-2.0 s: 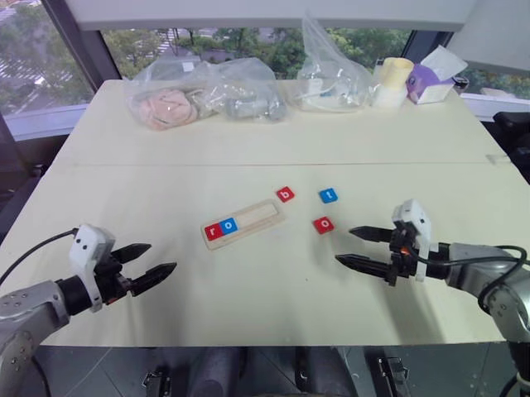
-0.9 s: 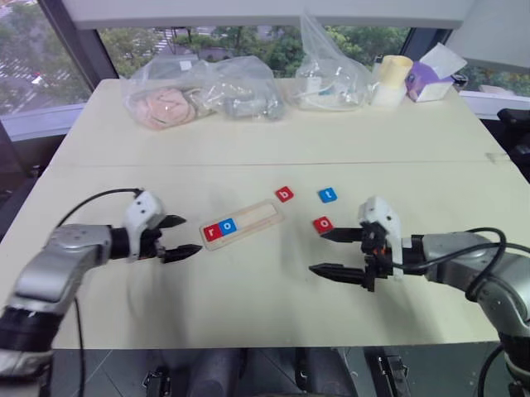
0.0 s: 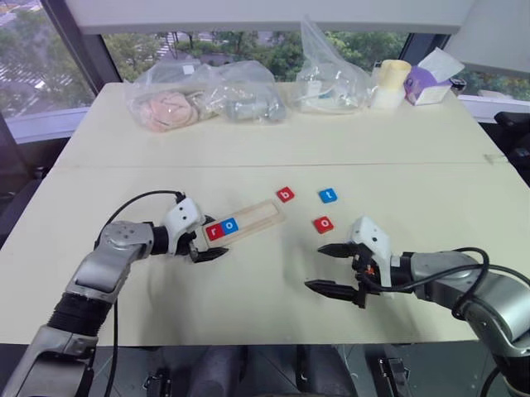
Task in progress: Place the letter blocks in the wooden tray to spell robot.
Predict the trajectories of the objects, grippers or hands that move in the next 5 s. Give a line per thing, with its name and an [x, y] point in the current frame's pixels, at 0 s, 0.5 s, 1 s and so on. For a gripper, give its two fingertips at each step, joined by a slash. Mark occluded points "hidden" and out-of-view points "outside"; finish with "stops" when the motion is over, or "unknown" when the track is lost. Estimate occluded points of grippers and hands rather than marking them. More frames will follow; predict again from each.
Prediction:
wooden tray: [244, 224] [244, 224] [262, 234] [268, 238] [261, 238] [261, 237] [260, 237] [260, 237] [260, 237] stops
red letter r block: [214, 232] [215, 232] [231, 231] [239, 233] [231, 233] stops
blue letter o block: [229, 226] [230, 226] [247, 232] [255, 234] [248, 234] stops
red letter b block: [285, 194] [285, 195] [286, 195] [284, 195] [277, 194] [275, 194] [288, 202] [315, 217] [341, 232] [348, 235] [350, 235]
red letter o block: [323, 225] [323, 225] [323, 225] [323, 225] [315, 222] [313, 221] [312, 221] [312, 221] [312, 221] [314, 221] [316, 222]
blue letter t block: [328, 195] [328, 196] [328, 196] [327, 196] hidden [316, 193] stops
left gripper: [215, 219]/[229, 249] [216, 220]/[229, 246] [237, 218]/[238, 249] [246, 221]/[243, 255] [195, 195]/[206, 221] [187, 195]/[208, 215] [195, 197]/[216, 221] [216, 205]/[233, 233] [237, 213]/[251, 246] [235, 225]/[242, 265] [229, 234]/[234, 277]
right gripper: [317, 250]/[304, 283] [318, 248]/[305, 281] [344, 226]/[323, 252] [341, 228]/[319, 254] [298, 182]/[276, 197] [278, 180]/[267, 195] [291, 183]/[283, 196] [327, 185]/[316, 199] [363, 188]/[349, 202] [362, 208]/[344, 219] [349, 226]/[345, 243]

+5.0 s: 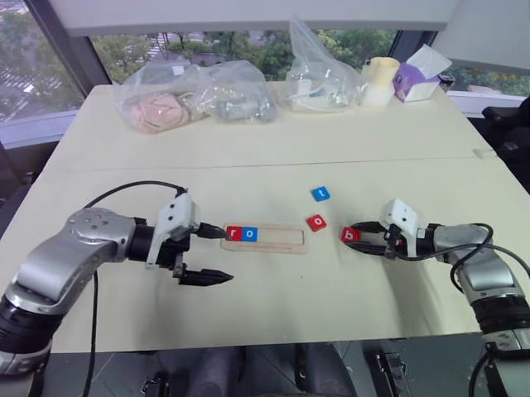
red letter b block: [350, 235] [308, 234] [266, 232] [265, 233] [264, 233] [264, 233] [263, 233] [270, 234] stops
left gripper: [229, 234]/[234, 277] [214, 235]/[220, 275] [198, 236]/[206, 272] [200, 230]/[210, 265] [204, 223]/[216, 257] [219, 209]/[233, 242] [241, 214]/[255, 249] [240, 215]/[252, 249] [238, 216]/[250, 249] stops
right gripper: [349, 226]/[345, 243] [308, 224]/[305, 242] [267, 222]/[264, 241] [270, 210]/[263, 232] [274, 194]/[263, 221] [301, 186]/[284, 208] [313, 216]/[296, 227] [322, 213]/[304, 221] [331, 213]/[309, 220] [340, 213]/[314, 219] [334, 230]/[308, 235]

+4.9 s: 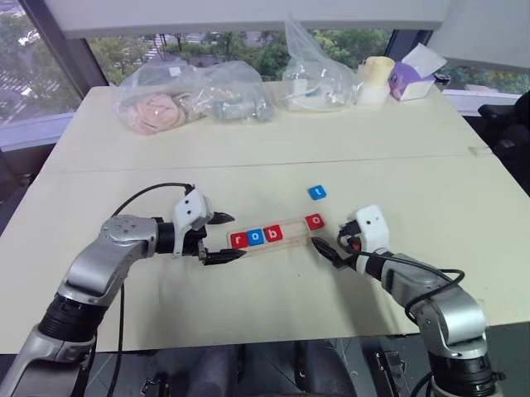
red letter o block: [315, 222] [314, 221] [317, 222] [337, 225] [337, 245] [335, 250] [336, 248] [312, 224] [294, 227] [282, 229] [278, 230]
left gripper: [235, 219]/[247, 251] [235, 220]/[247, 253] [236, 214]/[247, 248] [245, 219]/[254, 255] [249, 221]/[258, 258] [234, 243]/[234, 286] [219, 253]/[220, 297] [211, 247]/[215, 288] [213, 238]/[220, 278] [217, 237]/[225, 275] [218, 236]/[227, 274]
right gripper: [337, 232]/[311, 237] [320, 222]/[296, 226] [324, 221]/[306, 224] [345, 222]/[329, 226] [348, 235]/[328, 239] [350, 239]/[338, 267] [340, 239]/[336, 260] [313, 215]/[311, 234] [293, 218]/[293, 236] [281, 219]/[283, 238] [277, 221]/[278, 239]

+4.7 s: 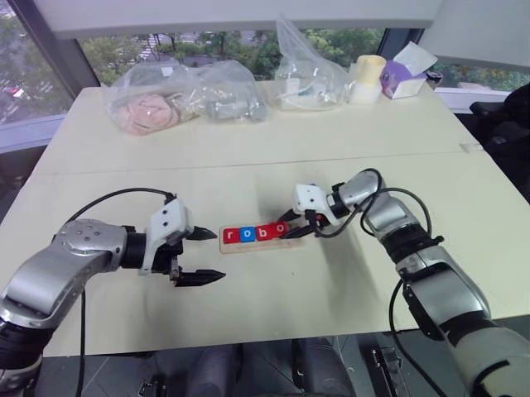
blue letter t block: hidden hidden [312, 191] [311, 191] [311, 191] [311, 191] [311, 191] [311, 191] [311, 191] [312, 189] [330, 206]
left gripper: [218, 237]/[226, 275] [218, 236]/[227, 273] [219, 235]/[229, 272] [221, 235]/[230, 272] [222, 234]/[231, 271] [222, 233]/[231, 270] [222, 235]/[232, 271] [222, 235]/[231, 270] [229, 200]/[238, 236] [219, 191]/[238, 219] [230, 204]/[245, 237]
right gripper: [277, 219]/[279, 237] [276, 221]/[278, 240] [275, 221]/[276, 243] [272, 213]/[274, 247] [271, 216]/[271, 251] [271, 219]/[269, 255] [270, 221]/[268, 256] [270, 226]/[267, 262] [313, 175]/[287, 189] [311, 178]/[302, 194] [328, 197]/[317, 205]

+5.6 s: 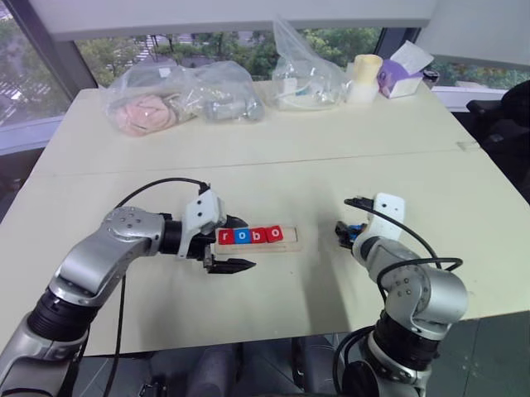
blue letter t block: [357, 232] [359, 233] [359, 233] [339, 231] [314, 229] [298, 222] [293, 226] [288, 229] [284, 230] [285, 230] [289, 230]
left gripper: [248, 225]/[257, 264] [238, 231]/[243, 273] [228, 239]/[232, 282] [225, 239]/[229, 282] [223, 238]/[228, 280] [225, 239]/[231, 280] [227, 237]/[234, 278] [229, 236]/[237, 276] [231, 233]/[240, 272] [232, 230]/[242, 268] [232, 230]/[242, 267]
right gripper: [352, 225]/[337, 225] [367, 197]/[344, 212] [366, 213]/[358, 244] [341, 217]/[339, 244] [312, 219]/[310, 239] [294, 213]/[295, 232] [289, 217]/[290, 236] [284, 220]/[285, 239] [279, 220]/[280, 239] [280, 220]/[281, 239] [284, 218]/[284, 243]

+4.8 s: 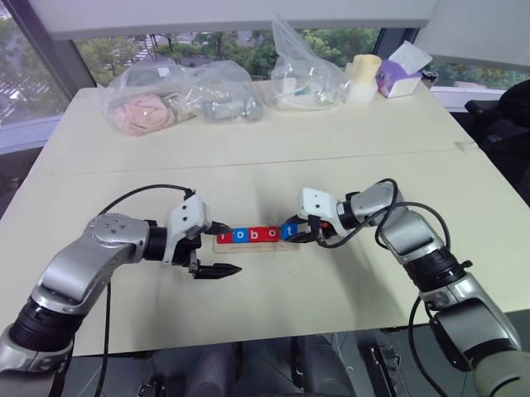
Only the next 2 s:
left gripper: [233, 230]/[243, 268] [231, 229]/[240, 265] [228, 227]/[236, 263] [234, 224]/[243, 260] [240, 219]/[249, 255]
right gripper: [285, 221]/[285, 241] [283, 213]/[282, 247] [288, 211]/[285, 245] [287, 223]/[282, 256] [285, 223]/[280, 256]

